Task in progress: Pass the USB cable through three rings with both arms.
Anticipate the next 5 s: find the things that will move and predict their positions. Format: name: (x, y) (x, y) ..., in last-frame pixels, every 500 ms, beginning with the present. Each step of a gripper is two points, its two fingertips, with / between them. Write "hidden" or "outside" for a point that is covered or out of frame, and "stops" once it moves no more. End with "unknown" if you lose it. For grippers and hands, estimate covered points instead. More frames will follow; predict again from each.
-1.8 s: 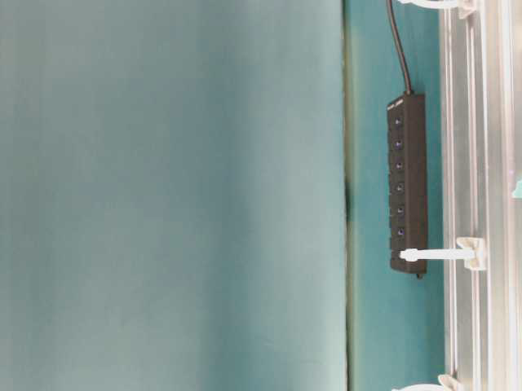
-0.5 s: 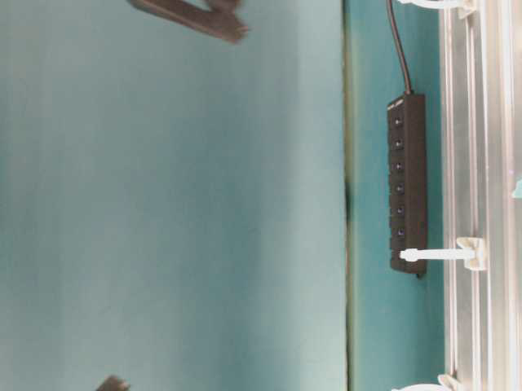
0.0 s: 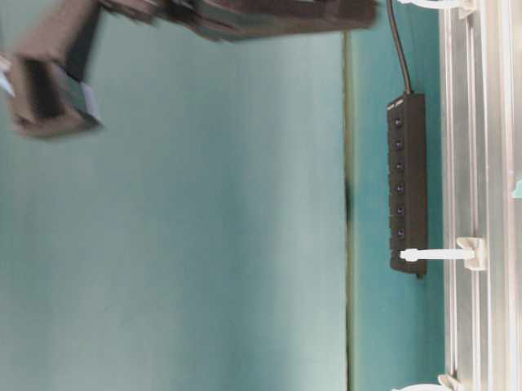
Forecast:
right gripper: (377, 10)/(374, 20) (454, 43)/(451, 55) (485, 38)/(483, 50) (516, 33)/(516, 46) (520, 26)/(520, 38) (520, 19)/(520, 28) (520, 11)/(520, 19) outside outside outside outside
left gripper: outside outside outside outside outside outside outside outside outside (229, 340)/(218, 331) (264, 291)/(249, 279)

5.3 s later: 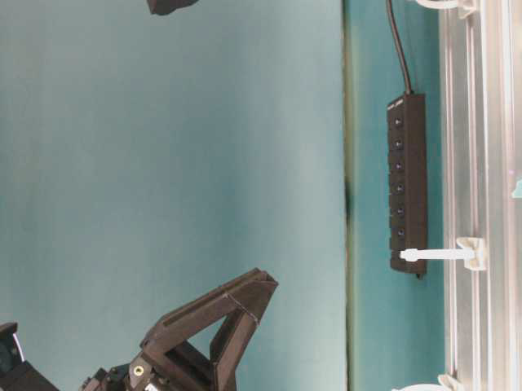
black USB cable: hidden (430, 6) (428, 12) (429, 18) (434, 20) (436, 19) (434, 16) (436, 12) (434, 16) (432, 18) (426, 36)
left gripper: (277, 283)/(261, 270) (302, 267)/(286, 258) (355, 204)/(344, 196) (404, 146)/(395, 138) (437, 98)/(427, 88) (449, 61)/(437, 52) (449, 41)/(437, 34) (459, 17)/(444, 8) (459, 15)/(447, 8) (460, 19)/(448, 12) (451, 46)/(440, 38)

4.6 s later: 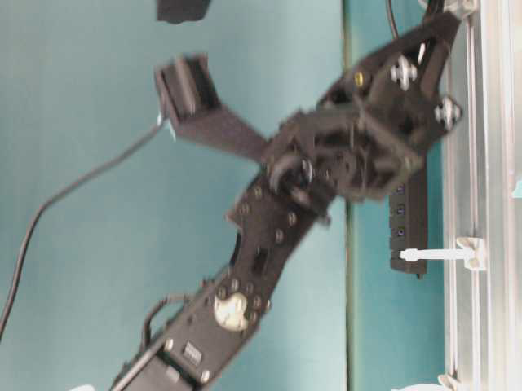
black USB cable: (431, 18) (424, 41) (417, 63) (410, 86) (412, 87) (410, 86) (406, 84) (403, 82) (402, 84) (403, 87) (407, 94)
right gripper: outside outside outside (450, 54)/(441, 64) (432, 62)/(426, 72) (430, 62)/(424, 72) (438, 60)/(431, 71) (446, 61)/(439, 72) (442, 68)/(435, 78) (441, 76)/(435, 85) (442, 87)/(437, 95)
left gripper: (460, 20)/(449, 12) (449, 53)/(438, 44) (438, 86)/(427, 77) (427, 118)/(417, 108) (429, 119)/(418, 109) (427, 118)/(416, 107) (421, 116)/(410, 104) (417, 114)/(405, 103) (401, 136)/(387, 124) (365, 191)/(345, 177) (331, 300)/(312, 285)

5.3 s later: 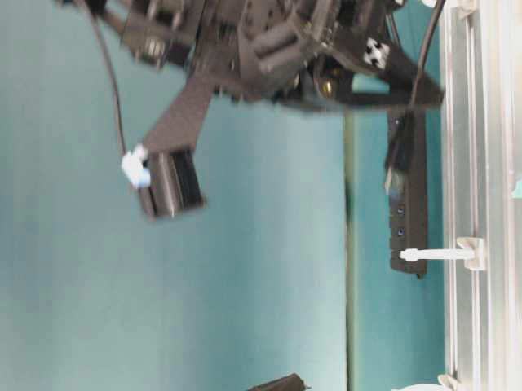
black USB cable: (412, 99) (445, 127) (446, 136) (447, 149) (447, 156) (453, 156) (453, 156) (453, 156) (453, 158) (455, 164) (458, 171)
right gripper: (444, 95)/(440, 103) (474, 152)/(471, 161) (473, 170)/(469, 178) (470, 198)/(465, 207) (468, 215)/(464, 224) (474, 216)/(470, 226) (474, 218)/(469, 227) (475, 218)/(469, 227) (475, 219)/(469, 229) (478, 215)/(471, 225) (481, 212)/(473, 222)
left gripper: (310, 388)/(295, 375) (327, 387)/(314, 374) (337, 380)/(317, 360) (379, 337)/(354, 322) (410, 301)/(381, 290) (438, 316)/(412, 305) (450, 279)/(433, 266) (458, 264)/(443, 255) (473, 270)/(460, 260) (472, 278)/(460, 269) (471, 286)/(460, 278)

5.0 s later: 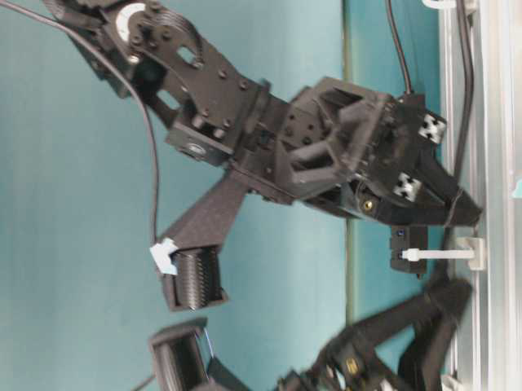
black USB cable: (458, 171) (451, 187) (459, 200) (459, 200) (454, 207) (450, 215) (459, 207) (468, 200) (475, 197) stops
right gripper: (481, 212)/(473, 222) (481, 199)/(469, 208) (428, 296)/(413, 294) (387, 342)/(372, 335) (366, 342)/(358, 348) (363, 351)/(357, 358) (397, 338)/(392, 345) (431, 325)/(427, 333) (454, 306)/(451, 315) (458, 319)/(455, 328) (458, 325)/(456, 334)
left gripper: (471, 286)/(460, 279) (448, 328)/(437, 319) (360, 345)/(347, 332) (358, 348)/(345, 336) (346, 361)/(333, 348) (329, 379)/(314, 366) outside outside outside outside outside

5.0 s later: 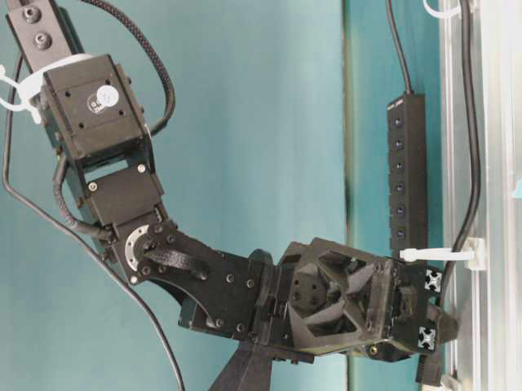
black USB cable: (475, 198) (475, 198) (463, 196) (456, 196) (468, 196) stops
right gripper: (458, 325)/(456, 334) (458, 322)/(457, 330) (446, 330)/(445, 340) (445, 343)/(444, 353) (460, 344)/(458, 354) (461, 353)/(458, 362) (461, 355)/(458, 364) (460, 351)/(457, 360) (459, 346)/(456, 356) (459, 348)/(456, 358) (461, 358)/(457, 367)

